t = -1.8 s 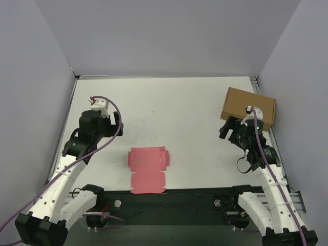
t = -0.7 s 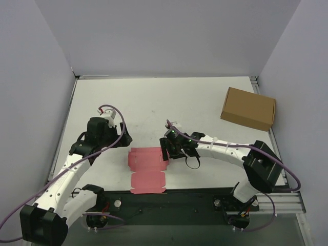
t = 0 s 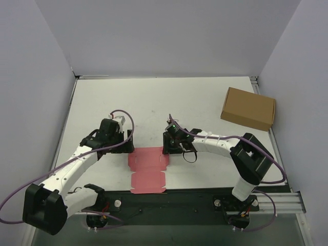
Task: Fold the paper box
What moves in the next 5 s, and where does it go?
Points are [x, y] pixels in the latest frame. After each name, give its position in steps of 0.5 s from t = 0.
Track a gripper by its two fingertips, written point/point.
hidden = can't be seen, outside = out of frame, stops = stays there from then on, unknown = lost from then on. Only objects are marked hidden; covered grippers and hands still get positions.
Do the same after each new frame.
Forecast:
pink paper box: [148, 169] [153, 166] [157, 164] [158, 162] [160, 162] [163, 157] [165, 158] [166, 166] [164, 164] [169, 155] [172, 155]
robot's left gripper: [118, 149]/[133, 149] [119, 150]/[134, 151] [129, 151]/[141, 152] [134, 153]/[144, 153] [141, 151]/[143, 151] [145, 143]/[145, 143] [149, 145]/[149, 145] [149, 147]/[149, 147] [149, 146]/[149, 146] [135, 135]/[146, 139] [148, 159]/[155, 160]
robot's right gripper: [163, 153]/[170, 153] [167, 154]/[169, 154] [175, 149]/[177, 149] [177, 147]/[179, 148] [177, 146]/[179, 146] [180, 143]/[194, 141] [174, 149]/[185, 139] [175, 151]/[181, 144] [176, 150]/[177, 149] [182, 142]/[184, 141] [186, 142]/[188, 140]

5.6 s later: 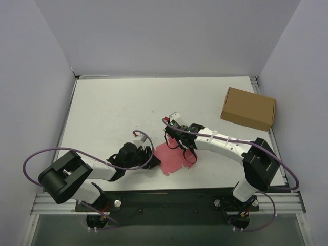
pink paper box: [176, 155] [174, 156] [173, 157] [173, 158] [172, 159] [172, 159] [172, 160] [171, 161] [171, 162] [169, 164] [169, 167]
robot's left gripper: [156, 161]/[161, 161] [158, 161]/[162, 161] [150, 158]/[159, 159] [151, 150]/[161, 153] [164, 141]/[171, 145] [165, 141]/[171, 144] [166, 146]/[168, 148] [168, 150]/[170, 151] [166, 151]/[171, 154] [150, 141]/[160, 149] [153, 142]/[161, 154]
robot's right gripper: [187, 142]/[189, 141] [182, 145]/[184, 144] [178, 147]/[180, 146] [175, 150]/[177, 148] [184, 146]/[186, 145] [184, 148]/[186, 147] [184, 148]/[186, 147] [184, 149]/[186, 148] [183, 149]/[185, 148] [178, 151]/[179, 149] [176, 154]/[177, 152]

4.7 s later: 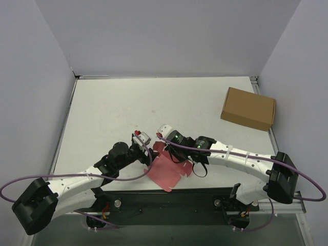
pink paper box: [169, 166] [169, 168] [169, 168] [170, 170] [170, 171] [170, 171] [171, 171] [169, 169] [165, 163] [163, 161] [163, 160]
robot's left gripper: [150, 142]/[159, 152] [154, 142]/[162, 153] [156, 139]/[164, 150] [156, 140]/[163, 150] [159, 140]/[166, 152] [162, 145]/[165, 150] [165, 149]/[165, 150] [162, 146]/[162, 146] [150, 144]/[150, 144] stops
robot's right gripper: [176, 153]/[178, 151] [176, 155]/[177, 153] [176, 156]/[178, 154] [177, 157]/[178, 155] [177, 158]/[178, 156] [177, 158]/[178, 156] [177, 158]/[179, 156] [176, 157]/[184, 150] [178, 144]/[192, 145] [164, 138]/[171, 146] [166, 139]/[168, 143]

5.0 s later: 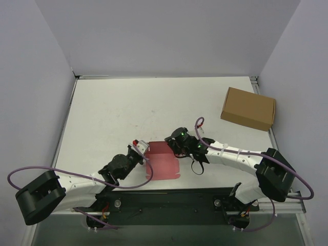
pink paper box: [162, 160] [166, 157] [167, 157] [169, 158] stops
robot's left gripper: [148, 143]/[148, 143] [148, 145]/[151, 147] [145, 147]/[155, 155] [146, 163]/[155, 168] [150, 162]/[157, 165] [150, 149]/[158, 154] [148, 148]/[157, 152] [150, 149]/[159, 153] [153, 148]/[161, 152] [154, 151]/[161, 155] [155, 152]/[163, 155]

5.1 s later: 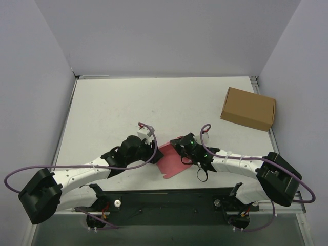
pink paper box: [171, 158] [172, 158] [172, 158] [176, 161] [180, 164] [182, 165] [183, 165] stops
robot's left gripper: [156, 151]/[163, 154] [156, 148]/[164, 151] [157, 145]/[166, 152] [163, 146]/[169, 154] [167, 148]/[167, 148] [168, 149]/[168, 149] stops
robot's right gripper: [171, 141]/[172, 143] [173, 142]/[174, 143] [173, 142]/[174, 144] [174, 142]/[176, 144] [179, 140]/[184, 146] [193, 135]/[201, 145] [191, 138]/[197, 147] [191, 138]/[195, 145] [189, 136]/[194, 144] [186, 143]/[192, 151] [178, 141]/[184, 148]

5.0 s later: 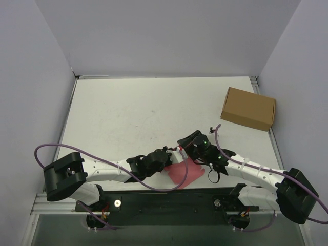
pink paper box: [184, 166] [184, 167] [184, 163] [184, 160] stops
robot's left gripper: [169, 151]/[169, 151] [169, 152]/[169, 152] [164, 144]/[171, 158] [157, 140]/[167, 153] [158, 147]/[165, 160] [160, 145]/[167, 157] [165, 147]/[169, 155] [164, 144]/[171, 157] [172, 162]/[178, 174] [155, 151]/[164, 159] [147, 155]/[157, 161]
robot's right gripper: [179, 141]/[184, 149] [177, 144]/[180, 147] [176, 143]/[178, 144] [179, 141]/[180, 143] [178, 142]/[179, 143] [178, 141]/[179, 143] [177, 141]/[178, 142] [177, 141]/[178, 142] [179, 142]/[180, 143] stops

